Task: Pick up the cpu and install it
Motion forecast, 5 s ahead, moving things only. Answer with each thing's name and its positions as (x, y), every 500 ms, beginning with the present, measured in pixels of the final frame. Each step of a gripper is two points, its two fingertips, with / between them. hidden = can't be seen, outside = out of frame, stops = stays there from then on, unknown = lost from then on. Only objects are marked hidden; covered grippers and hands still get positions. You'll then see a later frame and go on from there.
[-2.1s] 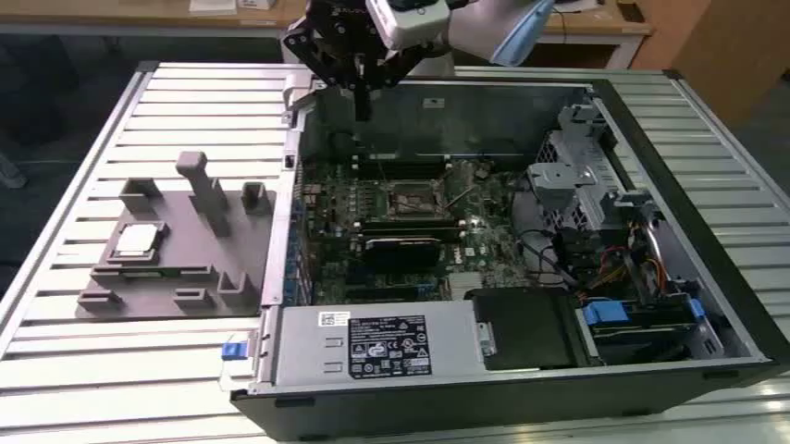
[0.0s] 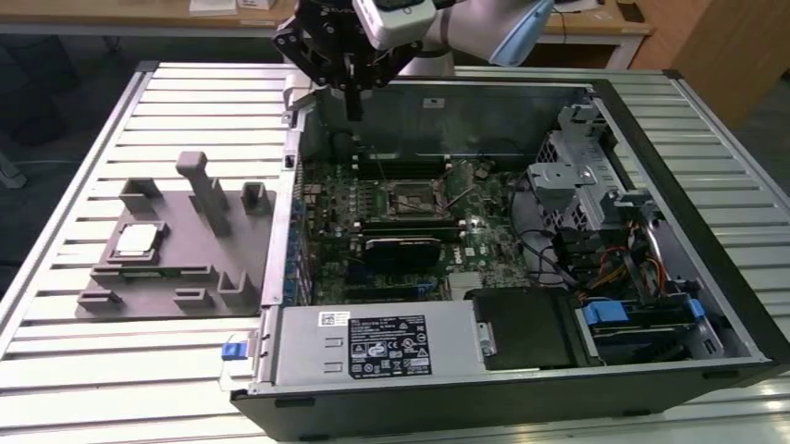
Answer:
gripper: (355, 116)/(355, 116) (352, 116)/(351, 116) (349, 116)/(348, 116) (345, 116)/(344, 116) (340, 116)/(340, 116) (335, 116)/(334, 116) (329, 116)/(328, 116) (322, 116)/(321, 116) (316, 116)/(315, 116) (310, 116)/(309, 116) (304, 116)/(304, 116)

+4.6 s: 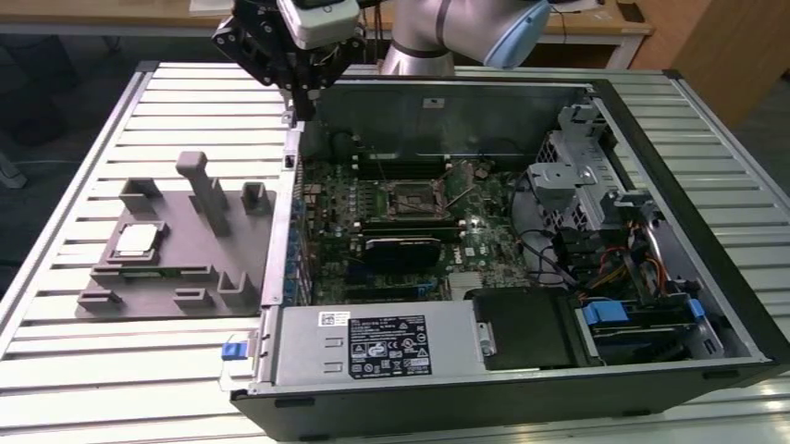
gripper: (308, 116)/(308, 116) (303, 116)/(303, 116) (299, 116)/(299, 116) (295, 116)/(294, 116) (290, 116)/(290, 116) (286, 116)/(285, 116) (281, 116)/(280, 116) (276, 116)/(276, 116) (272, 116)/(271, 116) (266, 116)/(265, 116) (260, 116)/(260, 116)

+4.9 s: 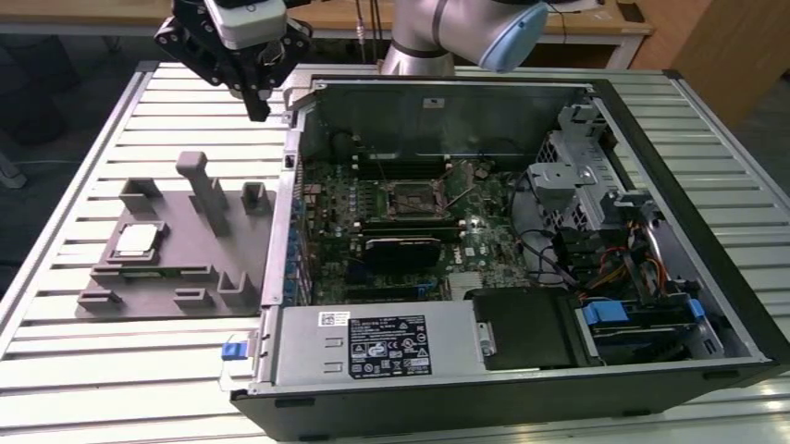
gripper: (261, 116)/(261, 116) (255, 116)/(255, 116) (249, 117)/(248, 116) (242, 117)/(242, 117) (236, 117)/(235, 117) (229, 117)/(228, 117) (223, 117)/(222, 117) (217, 118)/(217, 118) (212, 118)/(212, 118) (207, 118)/(207, 118) (203, 118)/(202, 118)

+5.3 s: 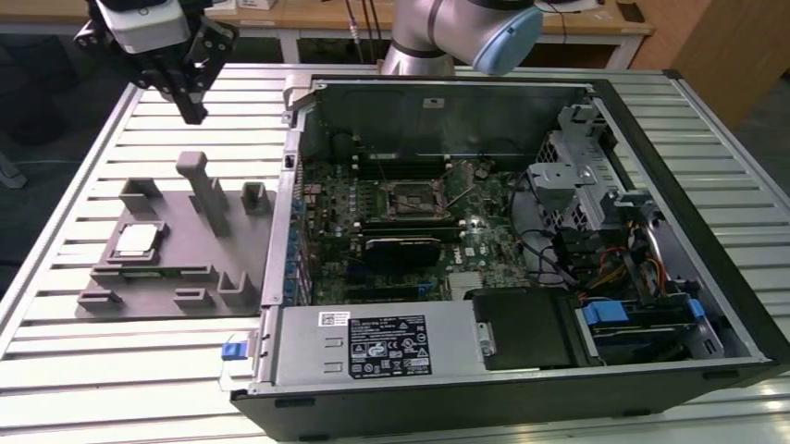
gripper: (199, 118)/(199, 118) (194, 119)/(193, 119) (189, 121)/(189, 121) (187, 125)/(186, 125) (185, 128)/(184, 128) (183, 130)/(182, 130) (181, 132)/(180, 132) (180, 134)/(179, 134) (178, 136)/(177, 136) (174, 138)/(174, 138) (169, 140)/(168, 140)

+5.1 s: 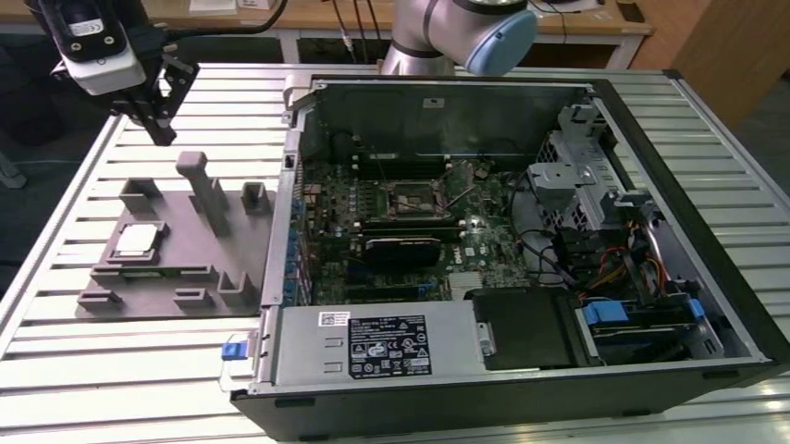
gripper: (168, 140)/(167, 140) (162, 144)/(162, 144) (158, 148)/(158, 148) (155, 152)/(155, 152) (154, 156)/(153, 156) (152, 159)/(151, 159) (148, 161)/(147, 161) (142, 164)/(142, 164) stops

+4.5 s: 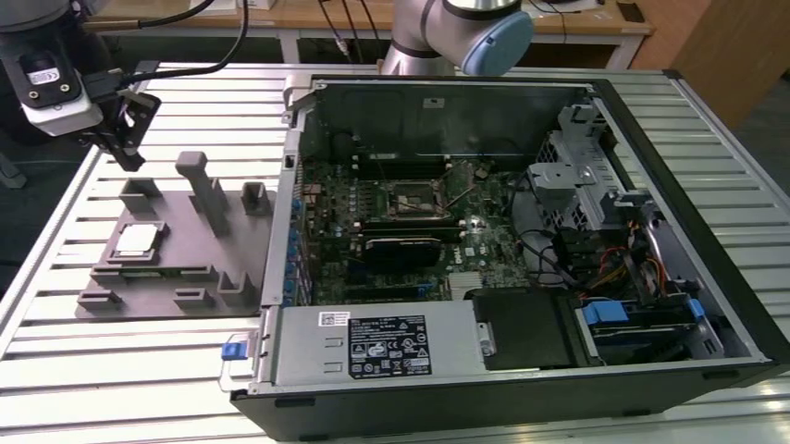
gripper: (137, 165)/(136, 165) (137, 165)/(136, 165) (137, 166)/(136, 166) (138, 168)/(137, 168) (138, 171)/(137, 171) (137, 174)/(136, 173) (136, 177)/(136, 176) (137, 179)/(137, 179) (138, 183)/(137, 183) (136, 186)/(135, 186) (133, 190)/(132, 190)

